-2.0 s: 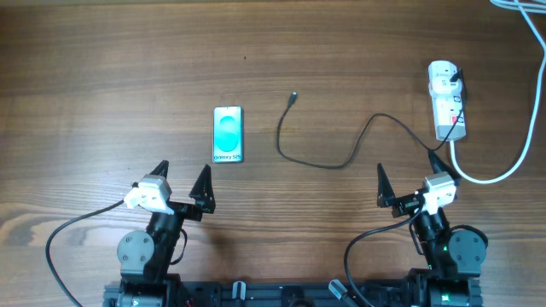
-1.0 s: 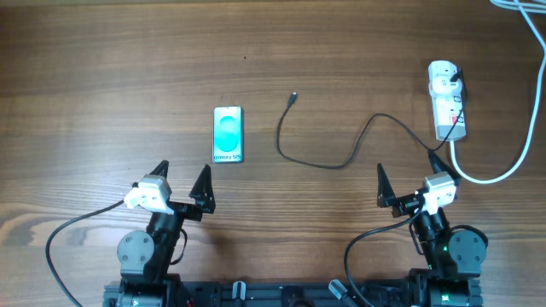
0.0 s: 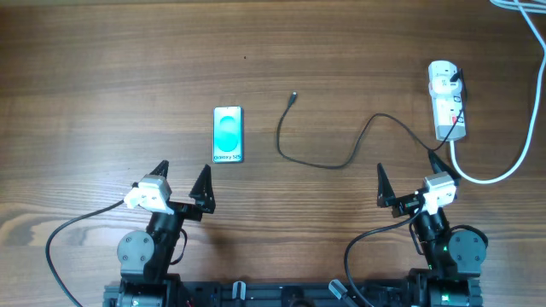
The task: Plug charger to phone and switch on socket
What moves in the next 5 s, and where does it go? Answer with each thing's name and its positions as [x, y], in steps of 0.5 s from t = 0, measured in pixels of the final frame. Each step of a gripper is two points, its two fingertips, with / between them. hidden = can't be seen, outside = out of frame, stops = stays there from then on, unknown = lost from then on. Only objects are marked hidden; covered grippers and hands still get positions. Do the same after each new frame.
blue-screen Galaxy phone: [228, 135] [228, 135] [228, 135] [228, 135] [228, 135] [228, 135] [229, 135] [236, 138] [235, 139] [237, 127] [239, 118]
robot's left gripper: [167, 162]/[207, 166] [166, 162]/[206, 165] [182, 155]/[221, 167] [196, 101]/[236, 96] [216, 110]/[254, 109] [210, 130]/[246, 130] [219, 134]/[252, 133] [224, 135]/[252, 133] [222, 134]/[250, 133] [224, 124]/[253, 122] [225, 111]/[254, 106]

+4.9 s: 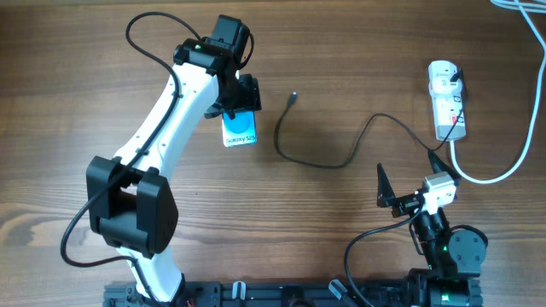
blue-screen Galaxy phone: [238, 118] [242, 121] [253, 125] [269, 131] [276, 127] [273, 114] [276, 111] [277, 110] [275, 111] [272, 113] [269, 114]
robot's left gripper: [224, 110]/[254, 106] [229, 113]/[258, 108] [241, 117]/[269, 109] [257, 134]/[282, 118] [271, 137]/[292, 114] [267, 125]/[279, 94] [270, 124]/[280, 92] [270, 124]/[280, 92] [269, 124]/[280, 93] [264, 126]/[275, 96] [261, 127]/[272, 97]
robot's right gripper: [380, 164]/[427, 151] [380, 164]/[427, 151] [380, 164]/[427, 151] [380, 164]/[427, 151] [380, 164]/[427, 151] [380, 164]/[427, 151] [380, 164]/[427, 151] [380, 164]/[427, 151] [376, 166]/[419, 152] [359, 167]/[394, 147] [349, 141]/[364, 117]

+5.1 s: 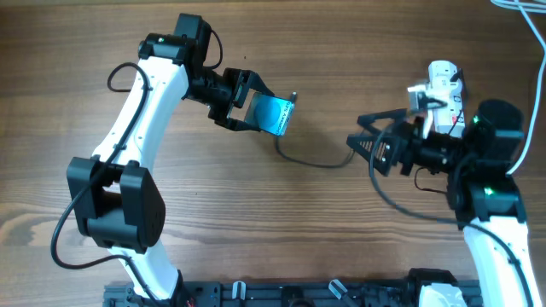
blue-screen Galaxy phone: [269, 114] [255, 117] [264, 132] [264, 132] [264, 132] [264, 132] [263, 131] [263, 131] [263, 132] [284, 118] [321, 95]
robot's left gripper: [260, 127]/[272, 97] [246, 130]/[259, 103] [249, 138]/[266, 114] [249, 138]/[266, 114] [249, 138]/[266, 114] [249, 138]/[266, 114] [249, 138]/[266, 114] [249, 138]/[266, 113] [246, 142]/[268, 109] [256, 119]/[283, 86] [264, 92]/[285, 60]
robot's right gripper: [348, 137]/[358, 121] [295, 135]/[315, 141] [259, 126]/[281, 132] [262, 128]/[273, 133] [260, 125]/[267, 129] [260, 125]/[266, 128] [262, 126]/[265, 128] [263, 126]/[264, 127] [262, 127]/[263, 128] [279, 118]/[280, 118] [332, 89]/[332, 90]

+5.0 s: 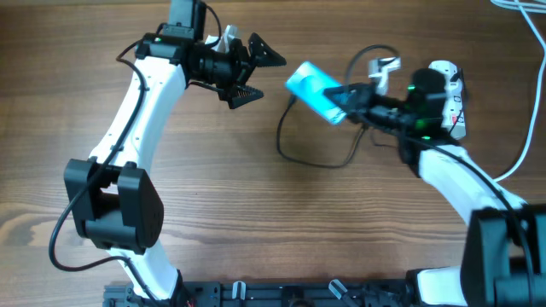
blue-screen Galaxy phone: [318, 92] [349, 124] [328, 86] [311, 80] [306, 83] [304, 84] [293, 75] [255, 68] [211, 72] [197, 70] [202, 73]
robot's left gripper: [264, 93]/[285, 61] [279, 89]/[294, 65] [294, 90]/[308, 74] [296, 77]/[307, 63] [307, 78]/[316, 69] [307, 75]/[313, 68] [308, 70]/[309, 69] [239, 56]/[239, 55] [207, 59]/[208, 58] [197, 60]/[197, 59] [206, 63]/[206, 62]
robot's right gripper: [327, 92]/[327, 92] [358, 120]/[357, 121] [331, 83]/[331, 85] [315, 82]/[314, 83] [309, 85]/[308, 86] [306, 87]/[306, 88] [306, 83]/[303, 90] [303, 109]/[305, 123] [294, 117]/[308, 123] [285, 96]/[295, 100] [290, 100]/[298, 102]

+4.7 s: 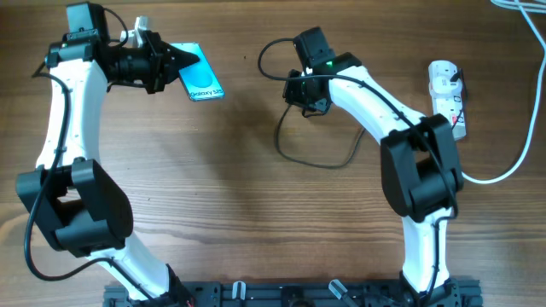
blue-screen Galaxy phone: [197, 72] [206, 74] [207, 74] [207, 74] [209, 77] [211, 80] [233, 85] [239, 84] [249, 84] [258, 84] [263, 81]
black charger cable: [365, 134] [365, 134] [368, 138] [384, 147] [375, 146] [367, 145] [365, 165] [367, 169] [357, 166] [346, 162] [345, 160]
robot's left gripper: [198, 61]/[198, 60] [208, 63]/[208, 62] [208, 64]/[208, 63] [208, 64]/[208, 63] [208, 65]/[208, 64] [210, 71]/[211, 70] [245, 74]/[245, 73] [246, 72]/[246, 71] [249, 64]/[249, 63] [268, 70]/[268, 69] [273, 66]/[273, 65]
robot's right gripper: [290, 98]/[299, 101] [291, 98]/[298, 100] [295, 105]/[296, 105] [324, 121]/[324, 121] [310, 128]/[312, 128] [279, 113]/[280, 113] [286, 159]/[286, 158] [294, 159]/[294, 159] [264, 153]/[264, 153] [261, 145]/[261, 144] [259, 139]/[260, 139]

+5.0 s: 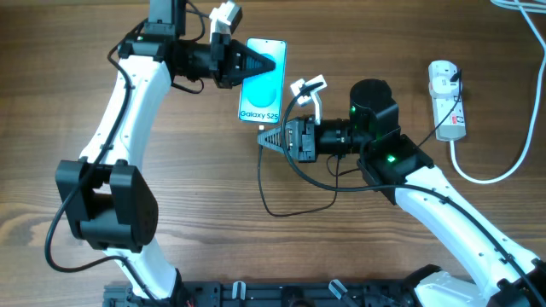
blue-screen Galaxy phone: [263, 81] [265, 79] [264, 76] [263, 70] [280, 74] stops
robot's left gripper: [273, 66]/[273, 65] [276, 66]/[276, 65] [274, 62]/[274, 62] [273, 53]/[273, 52] [289, 60]/[289, 59] [289, 59]/[289, 58] [289, 59]/[289, 58] [289, 59]/[289, 58] [289, 59]/[289, 58] [293, 61]/[293, 60] [293, 61]/[293, 60]
robot's right gripper: [259, 139]/[260, 139] [259, 138]/[259, 138] [256, 134]/[256, 134] [262, 134]/[262, 134] [263, 137]/[263, 137] [272, 129]/[272, 129] [272, 131]/[272, 130] [272, 133]/[272, 133] [272, 132]/[272, 132] stops

